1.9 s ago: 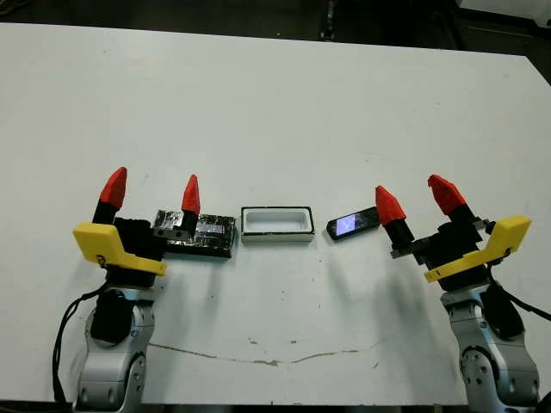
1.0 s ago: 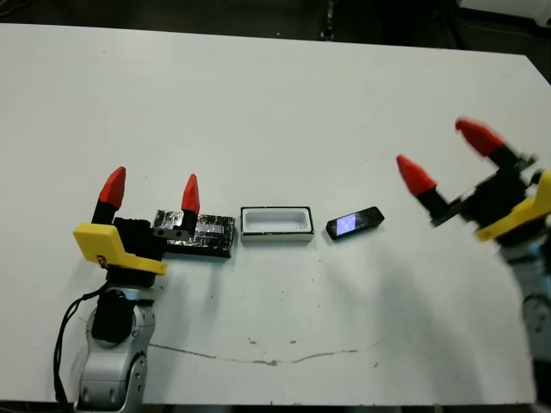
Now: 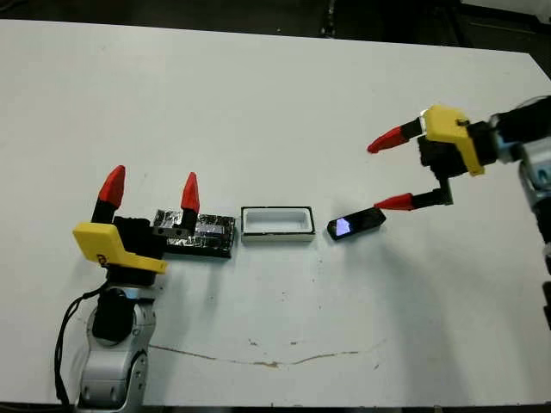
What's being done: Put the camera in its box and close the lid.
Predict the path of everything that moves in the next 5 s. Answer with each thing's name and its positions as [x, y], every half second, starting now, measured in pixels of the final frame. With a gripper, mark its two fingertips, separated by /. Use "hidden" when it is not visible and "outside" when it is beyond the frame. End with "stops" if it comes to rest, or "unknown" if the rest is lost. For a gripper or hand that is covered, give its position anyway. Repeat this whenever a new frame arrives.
small black camera: [356, 223] [356, 223] [356, 223] [356, 223] [356, 223] [354, 219] [362, 193] [331, 193] [300, 194] [274, 196] [266, 204]
right gripper: [374, 206]/[368, 151] [360, 222]/[352, 170] [351, 238]/[343, 189] [350, 244]/[344, 198] [346, 238]/[344, 201] [344, 230]/[343, 208] [351, 202]/[356, 182] [321, 203]/[325, 183] [291, 203]/[295, 183] [265, 206]/[268, 185] [257, 215]/[260, 194]

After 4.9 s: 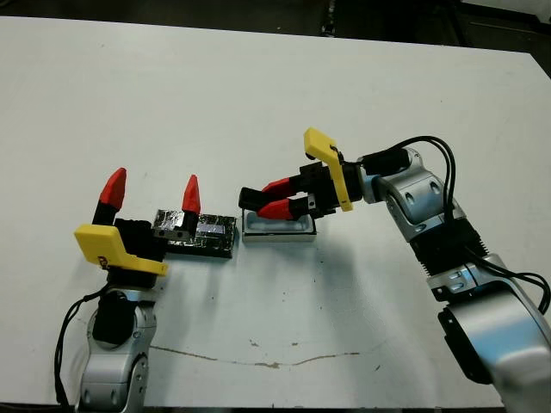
small black camera: [266, 203] [265, 209] [269, 214] [276, 215] [279, 216] stops
left gripper: [122, 168]/[194, 176] [123, 169]/[194, 176] [124, 169]/[195, 176] [123, 169]/[194, 176] [124, 170]/[195, 176] [125, 171]/[195, 177] [126, 172]/[196, 178] [126, 172]/[196, 178] [123, 168]/[194, 175] [128, 152]/[195, 176] [158, 135]/[195, 194]
right gripper: [257, 214]/[260, 193] [257, 219]/[258, 199] [259, 226]/[262, 205] [267, 225]/[269, 205] [270, 226]/[272, 205] [279, 226]/[279, 195] [288, 226]/[286, 185] [305, 218]/[306, 169] [352, 197]/[377, 162] [393, 205]/[421, 197] [415, 210]/[422, 208]

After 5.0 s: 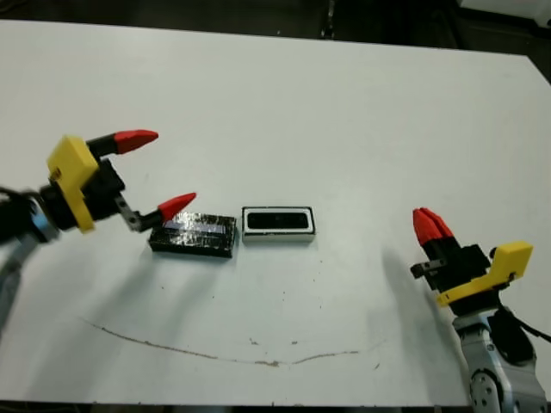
black box lid: [193, 234] [193, 234] [193, 234] [193, 234] [193, 234] [193, 234] [193, 232] [194, 224] [194, 217] [194, 192] [219, 197]
left gripper: [158, 135]/[195, 194] [195, 154]/[199, 220] [209, 174]/[204, 238] [210, 183]/[203, 246] [210, 193]/[201, 253] [205, 200]/[196, 255] [196, 201]/[189, 253] [189, 203]/[190, 246] [185, 201]/[190, 238] [182, 182]/[195, 213] [206, 188]/[220, 219]
right gripper: [415, 210]/[422, 208] [413, 211]/[418, 209] [409, 213]/[414, 211] [408, 213]/[413, 211] [407, 214]/[412, 212] [406, 215]/[412, 213] [406, 215]/[411, 213] [405, 216]/[410, 214] stops

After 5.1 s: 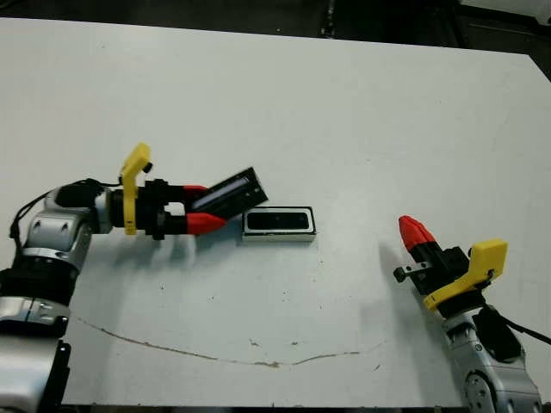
black box lid: [225, 200] [240, 205] [256, 210] [265, 214] [270, 218] [285, 219] [290, 220] [288, 221] [283, 221] [279, 222] [276, 222]
left gripper: [213, 191]/[226, 222] [228, 195]/[238, 228] [243, 198]/[251, 233] [252, 201]/[259, 237] [258, 203]/[264, 240] [275, 204]/[282, 242] [285, 205]/[292, 243] [292, 200]/[294, 244] [286, 196]/[285, 246] [263, 202]/[261, 256] [234, 200]/[235, 254]

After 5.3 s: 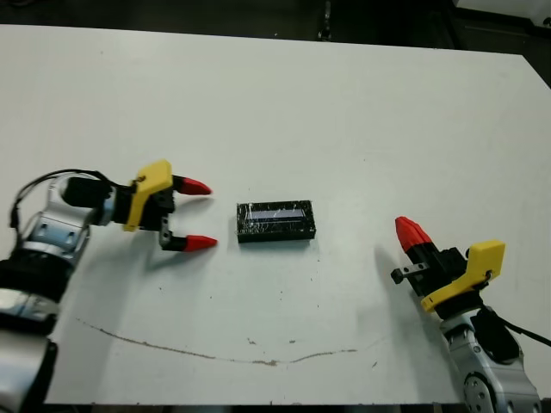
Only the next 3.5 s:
left gripper: [211, 192]/[217, 243] [233, 132]/[269, 169] [296, 172]/[315, 187] [301, 190]/[310, 198] [305, 204]/[308, 208] [297, 202]/[301, 207] [245, 156]/[250, 159] [181, 160]/[186, 163]
right gripper: [397, 218]/[402, 216] [395, 219]/[400, 217] [395, 219]/[400, 217] [395, 219]/[400, 217] [394, 220]/[400, 218] [394, 220]/[399, 218] [403, 213]/[408, 211] [423, 191]/[429, 190]

